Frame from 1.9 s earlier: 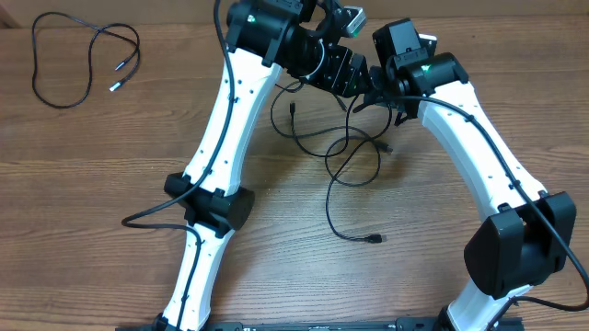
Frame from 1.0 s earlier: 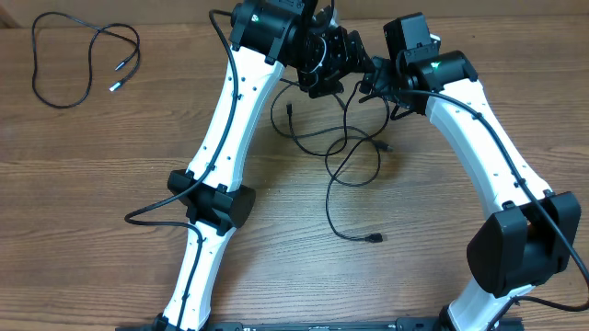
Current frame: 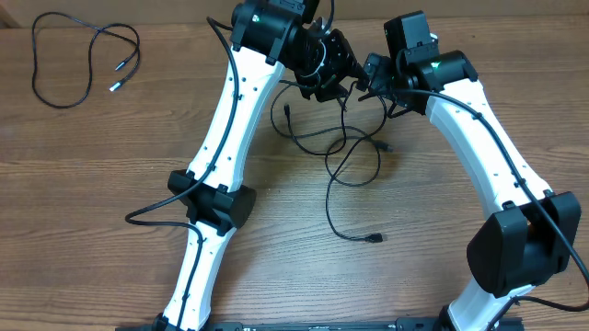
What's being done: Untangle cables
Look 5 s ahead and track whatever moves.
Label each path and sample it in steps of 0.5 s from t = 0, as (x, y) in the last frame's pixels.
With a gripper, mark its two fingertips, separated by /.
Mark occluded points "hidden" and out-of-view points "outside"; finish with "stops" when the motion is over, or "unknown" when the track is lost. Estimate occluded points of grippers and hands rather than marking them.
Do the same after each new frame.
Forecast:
black USB cable: (341, 153) (341, 153) (341, 153) (341, 153) (341, 153) (341, 153) (329, 126) (316, 100) (304, 74) (286, 81) (280, 88)
robot's left gripper: (350, 93)/(367, 77) (357, 98)/(373, 82) (358, 91)/(373, 76) (360, 89)/(370, 78) (361, 89)/(369, 81) (364, 89)/(369, 84) (373, 85)/(373, 84) (354, 44)/(354, 44) (319, 37)/(319, 37) (284, 19)/(284, 19) (264, 20)/(265, 20)
robot's right gripper: (368, 78)/(411, 95) (367, 78)/(409, 95) (368, 78)/(410, 95) (368, 78)/(410, 95) (368, 78)/(410, 95) (368, 78)/(410, 95) (374, 79)/(416, 97) (422, 80)/(461, 104) (428, 81)/(467, 106) (357, 87)/(385, 97) (309, 88)/(333, 73)

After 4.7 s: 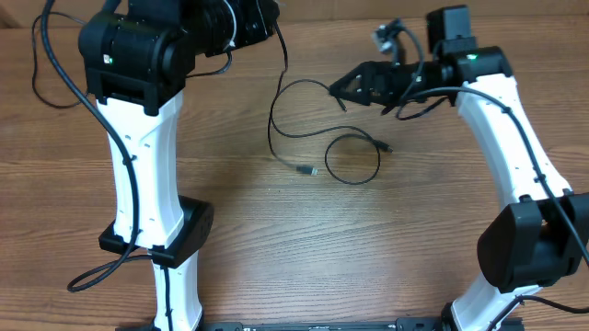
black USB cable: (279, 85) (281, 90) (283, 95) (282, 94) (280, 95) (278, 103) (293, 107) (295, 110) stops
robot's left gripper: (273, 11)/(273, 11) (278, 32)/(278, 32) (291, 33)/(291, 33) (283, 26)/(283, 26) (287, 26)/(287, 26) (277, 33)/(283, 21) (285, 37)/(294, 26) (287, 35)/(295, 25) (291, 30)/(294, 26) (294, 35)/(299, 28) (298, 33)/(298, 33)
robot's right gripper: (328, 92)/(348, 92) (289, 89)/(318, 65) (291, 70)/(314, 57) (300, 65)/(309, 61) (303, 61)/(304, 60) (303, 57)/(303, 57) (303, 53)/(303, 53) (300, 50)/(300, 50) (293, 52)/(293, 52) stops

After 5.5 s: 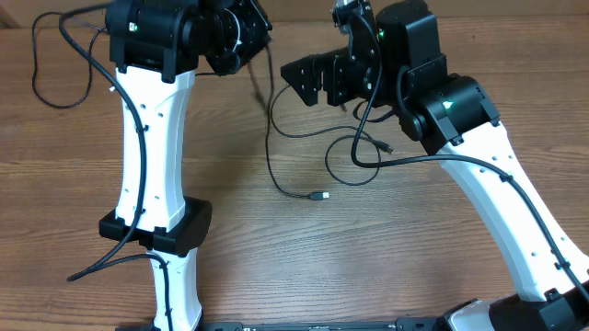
black USB cable: (271, 110) (246, 99) (225, 89) (217, 89) (210, 88) (189, 105) (160, 121) (122, 124) (84, 128) (77, 126) (77, 128)
robot's left gripper: (267, 40)/(267, 40) (248, 37)/(248, 37) (173, 35)/(173, 35) (146, 72)/(146, 72) (181, 51)/(181, 51) (163, 59)/(163, 59) (122, 120)/(122, 120) (73, 131)/(73, 131) (23, 151)/(23, 151) (21, 143)/(23, 143) (26, 142)/(71, 135)
robot's right gripper: (287, 71)/(329, 59) (311, 80)/(356, 73) (318, 87)/(364, 81) (321, 93)/(367, 87) stops

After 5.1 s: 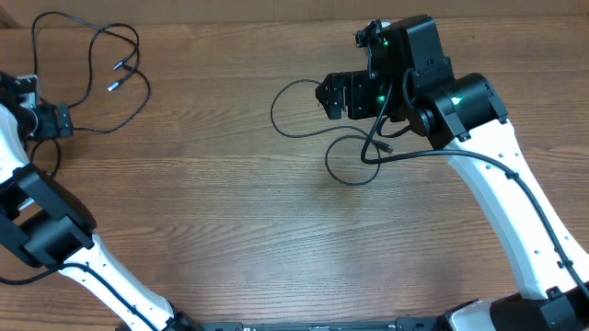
black USB cable: (77, 128) (63, 134) (59, 137) (59, 137) (59, 137) (60, 144) (64, 153) (62, 161) (60, 169) stops
robot's left gripper: (27, 134)/(72, 125) (38, 88)/(76, 69) (128, 83)/(165, 72) (131, 93)/(166, 94) (126, 102)/(153, 103) (144, 113)/(144, 113) (151, 135)/(151, 135) (128, 141)/(129, 141) (98, 148)/(103, 141) (45, 123)/(69, 85) (21, 188)/(25, 146)

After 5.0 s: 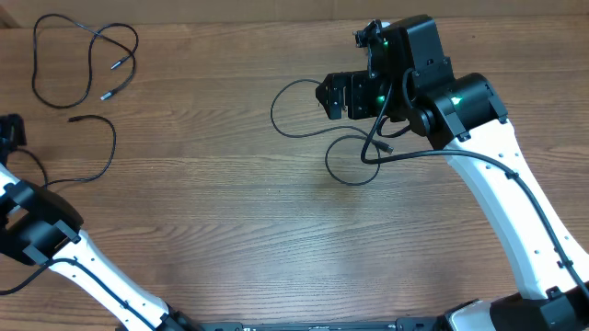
black USB cable: (57, 165) (57, 165) (56, 161) (56, 156) stops
robot's left gripper: (21, 188)/(25, 146) (34, 210)/(33, 173) (14, 189)/(16, 177) (14, 158)/(14, 158) (23, 176)/(35, 162) (1, 157)/(29, 126) (49, 70)/(66, 31) (185, 65)/(219, 42) (260, 86)/(301, 77) (311, 115)/(343, 93) (318, 135)/(337, 103)
robot's right gripper: (321, 93)/(368, 88) (321, 93)/(368, 88) (321, 93)/(367, 88) (321, 93)/(368, 88) (321, 93)/(368, 88) (321, 93)/(368, 88) (321, 93)/(368, 88) (317, 93)/(362, 87) (418, 62)/(461, 82) (473, 71)/(512, 102) (473, 71)/(512, 102)

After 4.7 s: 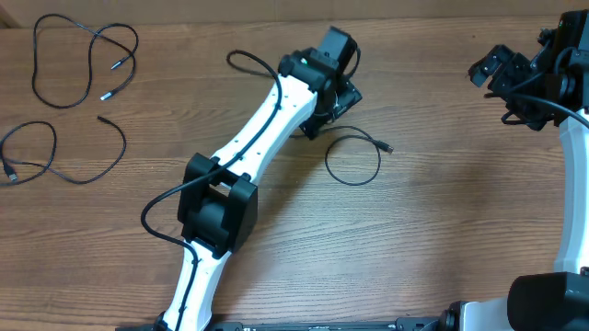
robot's left gripper: (316, 129)/(345, 102) (320, 135)/(335, 105) (318, 127)/(333, 96) (334, 91)/(373, 77) (296, 86)/(340, 80) (304, 81)/(345, 84) (321, 93)/(341, 117) (329, 103)/(342, 126) (323, 111)/(333, 129) (324, 117)/(330, 133) (329, 123)/(334, 138)

